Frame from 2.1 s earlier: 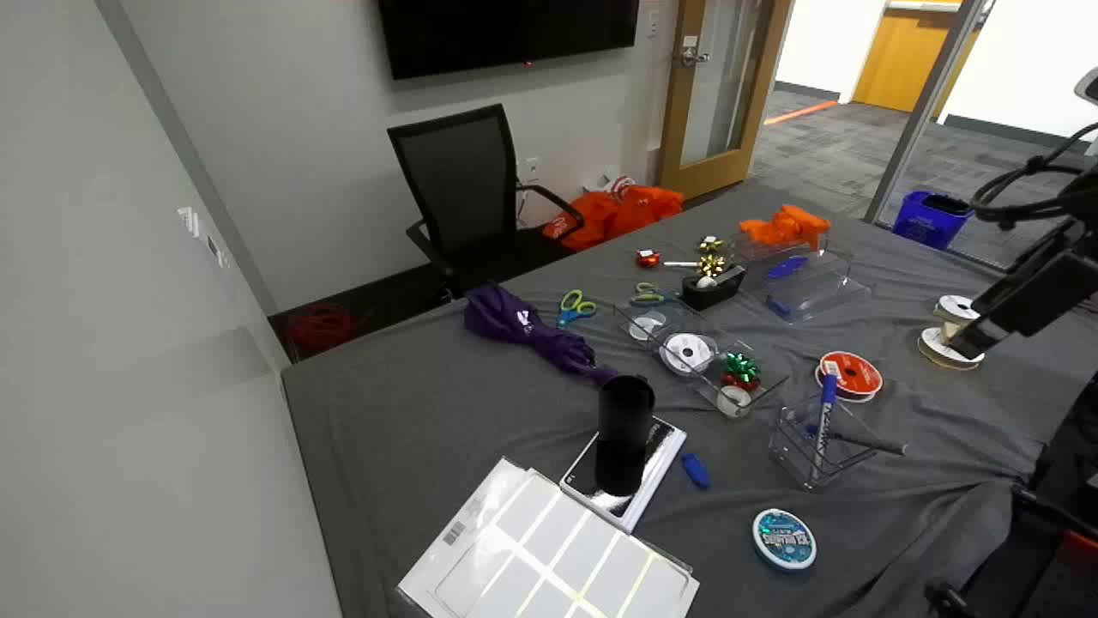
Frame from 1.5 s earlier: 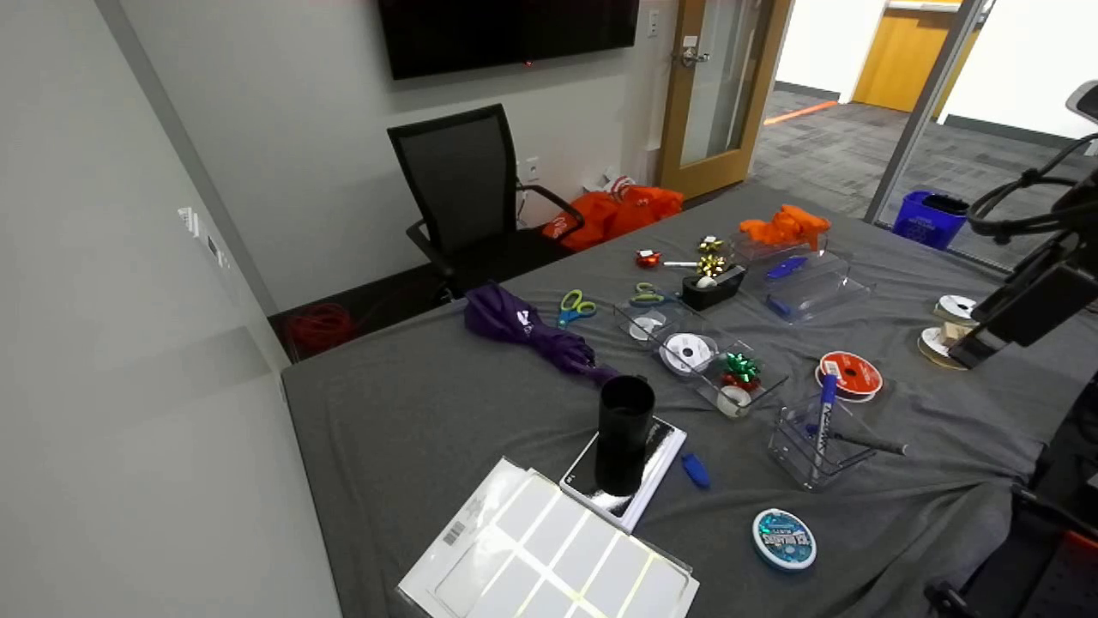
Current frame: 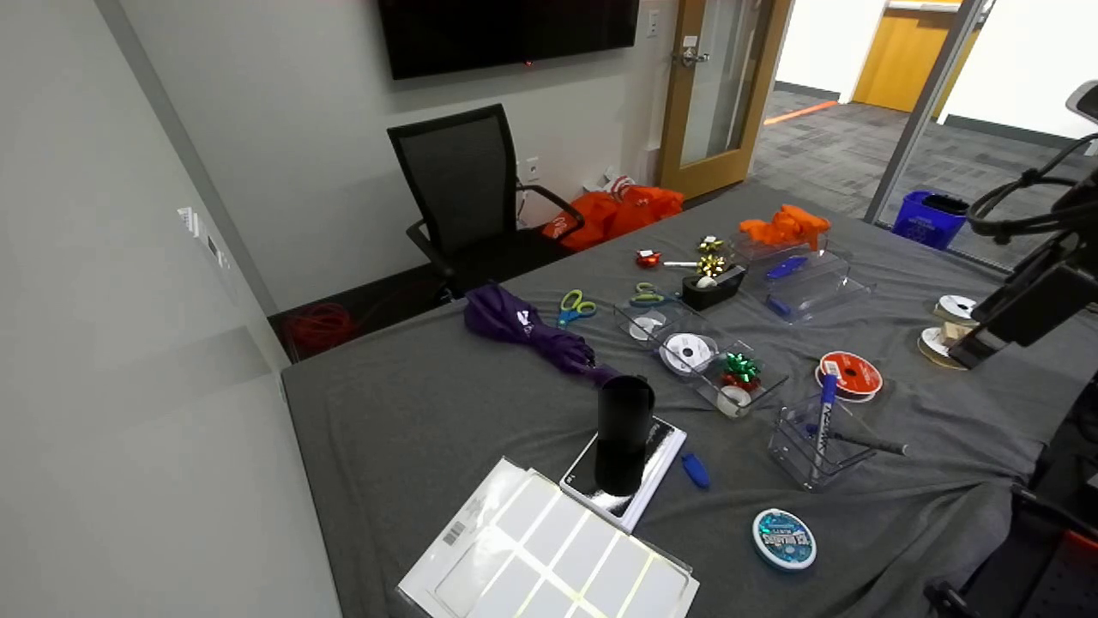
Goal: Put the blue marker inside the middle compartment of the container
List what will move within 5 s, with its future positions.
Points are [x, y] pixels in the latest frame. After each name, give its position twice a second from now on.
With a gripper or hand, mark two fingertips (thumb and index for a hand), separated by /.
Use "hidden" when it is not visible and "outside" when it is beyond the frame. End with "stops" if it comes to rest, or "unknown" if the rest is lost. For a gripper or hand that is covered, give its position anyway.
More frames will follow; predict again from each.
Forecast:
blue-capped gray marker: [823, 426] [823, 426] [823, 426] [823, 426] [823, 426] [823, 426] [823, 426] [822, 426] [821, 426] [808, 429] [787, 436]
gripper: [978, 315]/[961, 352] [978, 315]/[961, 352] [996, 343]/[958, 370] [998, 388]/[937, 405] [974, 407]/[909, 420] [935, 401]/[875, 413] [909, 403]/[858, 420] [907, 440]/[860, 463] [885, 460]/[855, 476] [872, 466]/[863, 471] [890, 467]/[881, 471]

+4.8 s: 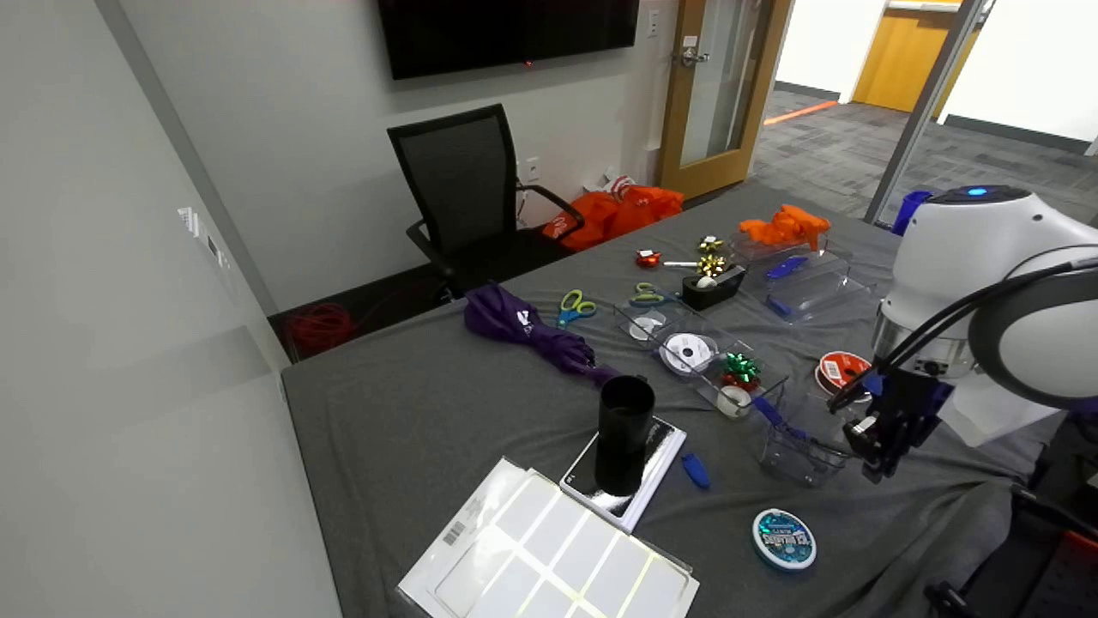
blue-capped gray marker: [834, 446] [858, 433] [842, 379] [822, 322] [803, 264] [761, 227] [716, 223] [702, 223] [700, 249] [688, 292] [678, 318]
human hand: outside outside outside outside [1067, 182]/[1050, 194] [1032, 209]/[1011, 210] [1008, 220]/[988, 219] outside outside outside outside
gripper: [879, 468]/[869, 472] [912, 456]/[902, 459] [928, 415]/[916, 416] [891, 352]/[878, 349] [834, 268]/[822, 260] [781, 222]/[771, 212] [726, 224]/[717, 215] [706, 222]/[697, 213] [704, 241]/[696, 233] [689, 295]/[681, 289] [690, 318]/[682, 312]

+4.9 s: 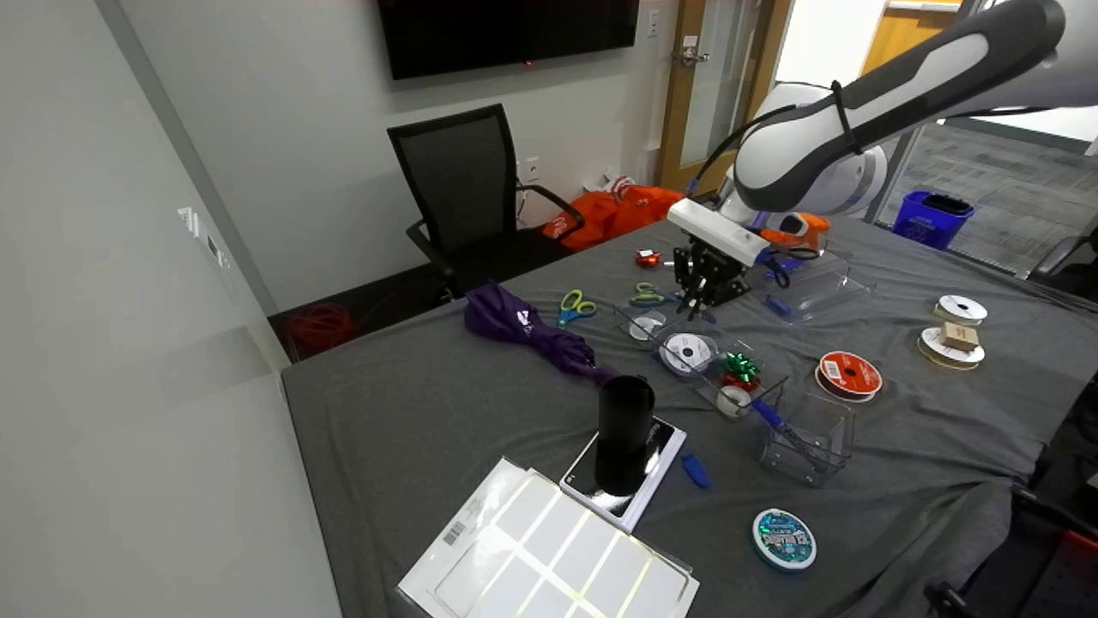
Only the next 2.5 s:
blue-capped gray marker: [681, 316] [661, 330] [667, 338] [698, 345] [716, 342] [726, 340]
clear three-compartment container: [695, 354] [695, 354] [697, 353] [711, 347] [717, 343] [721, 342]
white ribbon spool: [688, 352] [688, 352] [690, 351] [704, 345] [709, 343] [712, 342]
green gift bow: [739, 367] [739, 367] [741, 366] [755, 360] [763, 355] [767, 352]
red gift bow: [739, 381] [739, 381] [741, 380] [755, 374] [763, 369] [767, 366]
whitish tape roll: [734, 402] [734, 402] [736, 401] [749, 393] [759, 387] [765, 385]
gripper: [691, 316]/[683, 311] [672, 321]/[665, 316] [671, 342]/[663, 337] [707, 343]/[697, 341] [749, 331]/[719, 331] [755, 318]/[705, 316]

